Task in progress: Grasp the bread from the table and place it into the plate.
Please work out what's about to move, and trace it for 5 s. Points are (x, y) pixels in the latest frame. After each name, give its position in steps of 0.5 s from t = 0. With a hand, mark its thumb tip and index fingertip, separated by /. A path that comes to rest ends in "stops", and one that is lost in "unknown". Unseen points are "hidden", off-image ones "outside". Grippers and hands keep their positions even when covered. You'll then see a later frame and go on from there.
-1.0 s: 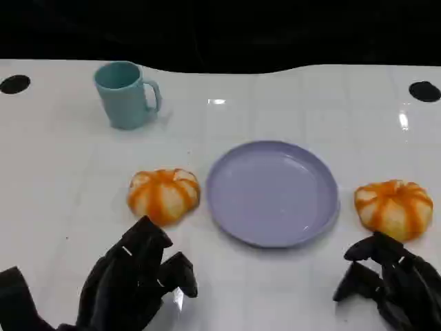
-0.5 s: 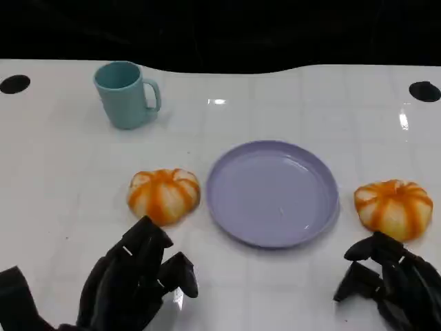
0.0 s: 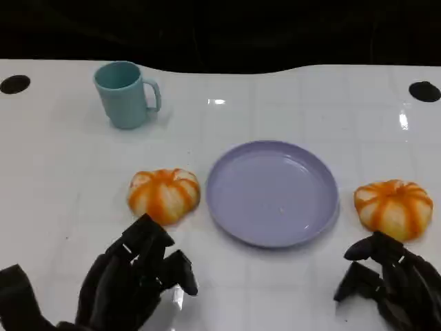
orange striped bread roll: (164, 197) (164, 197) (164, 197) (164, 197) (166, 195) (171, 192) (163, 175) (192, 127) (260, 129) (279, 150) (282, 173)
left black robot hand: (195, 294)/(174, 242) (199, 252)/(200, 196) (175, 222)/(192, 148) (160, 221)/(185, 154) (163, 216)/(182, 165) (170, 213)/(189, 167) (165, 199)/(178, 158) (189, 156)/(202, 112) (241, 157)/(272, 112) (261, 161)/(291, 112) (271, 163)/(296, 110)

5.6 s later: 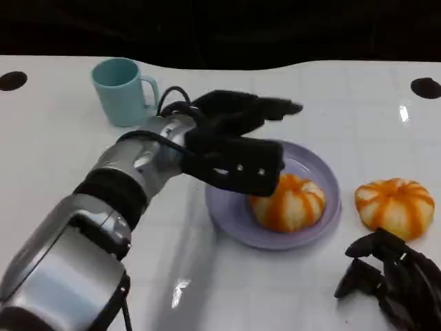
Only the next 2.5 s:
left black robot hand: (283, 165)/(302, 107) (261, 137)/(263, 82) (227, 161)/(213, 111) (200, 225)/(184, 174) (192, 270)/(170, 217) (191, 287)/(170, 230)

